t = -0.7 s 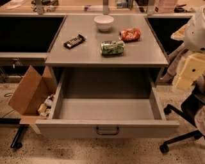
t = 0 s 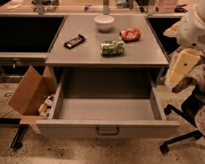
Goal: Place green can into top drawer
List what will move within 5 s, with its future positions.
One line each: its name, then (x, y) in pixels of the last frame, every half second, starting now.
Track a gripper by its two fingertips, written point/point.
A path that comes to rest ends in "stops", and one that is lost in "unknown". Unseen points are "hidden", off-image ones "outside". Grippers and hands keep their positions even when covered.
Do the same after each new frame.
green can: (112, 48) (112, 48) (112, 48) (112, 48) (112, 48) (112, 48) (112, 48) (112, 48) (112, 48) (109, 49) (108, 49)
robot gripper: (169, 86)/(164, 34) (159, 78)/(155, 31) (149, 71)/(147, 29) (140, 66)/(139, 28) (132, 65)/(132, 29) (125, 64)/(126, 31) (120, 62)/(121, 32) (116, 60)/(117, 32) (114, 60)/(115, 35) (112, 59)/(112, 43) (111, 57)/(111, 44)

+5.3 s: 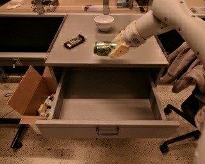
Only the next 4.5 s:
green can: (107, 49) (109, 55) (109, 64) (112, 78) (117, 89) (121, 97) (124, 102) (126, 104) (133, 109) (133, 111)
robot gripper: (111, 56)/(111, 43) (112, 63)/(112, 49) (113, 73)/(113, 57) (116, 86)/(116, 70) (121, 96)/(121, 82) (125, 104)/(124, 91) (127, 109)/(126, 96) (127, 110)/(128, 93) (127, 116)/(132, 86) (129, 116)/(134, 85)

